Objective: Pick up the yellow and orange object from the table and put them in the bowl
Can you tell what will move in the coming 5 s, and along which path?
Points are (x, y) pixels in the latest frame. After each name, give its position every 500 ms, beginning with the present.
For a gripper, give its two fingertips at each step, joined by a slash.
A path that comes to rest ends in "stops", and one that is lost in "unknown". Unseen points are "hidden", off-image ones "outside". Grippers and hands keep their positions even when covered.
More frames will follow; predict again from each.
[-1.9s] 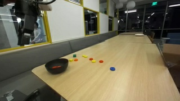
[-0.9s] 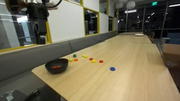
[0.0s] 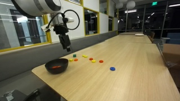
orange ring: (76, 60) (76, 60) (76, 60) (76, 60) (76, 60) (76, 60) (76, 60) (76, 60) (76, 59) (75, 54) (64, 53)
gripper: (69, 51)/(65, 49) (73, 54)/(70, 52) (75, 56)/(72, 54) (76, 59)/(73, 56) (78, 60)/(75, 57) (77, 61)/(75, 58) (78, 61)/(75, 59) (78, 61)/(76, 59) (78, 60)/(77, 59) (77, 55)/(76, 54) (66, 54)/(65, 53)

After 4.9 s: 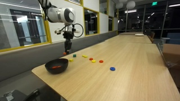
orange ring: (65, 53) (54, 54) (57, 59) (60, 65) stops
gripper: (68, 54)/(67, 53) (56, 56)/(56, 54) (58, 59)/(58, 58) (64, 62)/(64, 59) (70, 60)/(70, 56) (81, 58)/(81, 54) (88, 61)/(88, 58) (94, 63)/(94, 60) (95, 64)/(96, 60) (93, 64)/(94, 60) (93, 63)/(93, 60)

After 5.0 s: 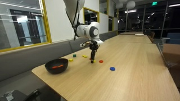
yellow ring: (94, 61) (93, 61) (87, 56) (72, 55) hidden hidden hidden hidden hidden hidden hidden
gripper: (93, 63)/(93, 60) (93, 62)/(94, 61) (86, 57)/(86, 56) (71, 55)/(71, 54) (58, 59)/(58, 57) (53, 62)/(54, 59) (54, 61)/(55, 58) (66, 57)/(65, 55) (78, 57)/(76, 54) (85, 59)/(83, 56) (89, 60)/(88, 57)

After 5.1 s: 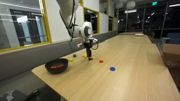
red-orange ring: (91, 59) (91, 59) (91, 59) (91, 59) (91, 59) (91, 59) (91, 59) (91, 58) (90, 57) (82, 54) (72, 54)
gripper: (90, 60)/(88, 57) (93, 61)/(91, 58) (93, 61)/(92, 58) (90, 60)/(89, 58) (90, 60)/(89, 57) (91, 60)/(90, 57) (92, 61)/(91, 58) (92, 59)/(91, 58) (91, 59)/(90, 57) (83, 55)/(82, 54) (71, 55)/(71, 54)

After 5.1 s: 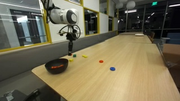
red-orange ring: (70, 54) (64, 59) (59, 61) (58, 65) (58, 67) stops
gripper: (70, 56)/(70, 55) (63, 60)/(63, 59) (57, 63)/(58, 62) (55, 63)/(56, 62) (56, 61)/(57, 59) (65, 56)/(64, 54) (75, 56)/(74, 54) (82, 57)/(82, 55) (85, 57)/(85, 55) (86, 57)/(86, 55) (87, 59)/(87, 56)

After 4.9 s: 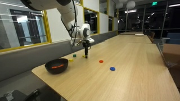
yellow ring: (85, 57) (85, 57) (85, 57) (84, 57) (82, 55) (77, 53) (69, 54) (61, 56) (58, 62) hidden hidden
gripper: (87, 58)/(87, 55) (87, 59)/(87, 56) (87, 58)/(87, 56) (86, 57)/(86, 56) (85, 55)/(85, 54) (80, 52)/(80, 52) (72, 53)/(72, 52) (63, 56)/(63, 55) (58, 59)/(58, 58) (58, 58)/(58, 56) (68, 49)/(65, 48)

